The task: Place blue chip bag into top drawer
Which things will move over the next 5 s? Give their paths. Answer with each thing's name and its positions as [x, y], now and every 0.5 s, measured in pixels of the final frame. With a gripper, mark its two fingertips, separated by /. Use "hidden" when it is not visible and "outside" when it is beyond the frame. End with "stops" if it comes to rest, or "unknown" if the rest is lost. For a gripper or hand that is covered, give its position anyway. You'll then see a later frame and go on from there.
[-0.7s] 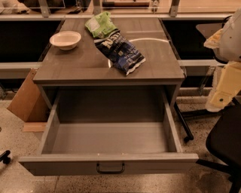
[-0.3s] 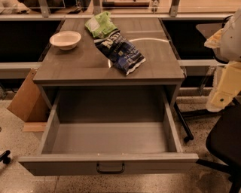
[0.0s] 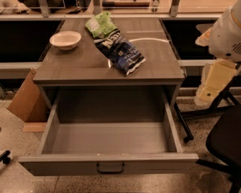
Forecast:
blue chip bag: [120, 52] [120, 52] [120, 52] [120, 52] [120, 52] [120, 52] [120, 52] [120, 51] [121, 50] [123, 48] [125, 48]
robot gripper with yellow fingers: [200, 103]/[196, 42] [187, 99]/[187, 43] [176, 89]/[183, 40] [165, 76]/[178, 34] [152, 64]/[167, 28] [139, 57]/[154, 26] [128, 55]/[141, 29] [120, 53]/[131, 31] [121, 49]/[128, 35] [122, 47]/[127, 37] [124, 47]/[129, 37]

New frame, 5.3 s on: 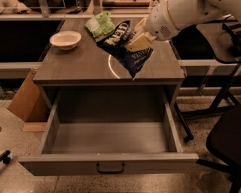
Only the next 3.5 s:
blue chip bag: [126, 48] [125, 61] [124, 87] [125, 93] [125, 108] [127, 117] [124, 123] [120, 128]
robot gripper with yellow fingers: [126, 48]/[131, 37] [125, 60]/[129, 47] [122, 87]/[126, 73] [124, 92]/[127, 79] [124, 108]/[127, 96] [126, 117]/[130, 105] [128, 122]/[133, 106] [128, 126]/[135, 106]

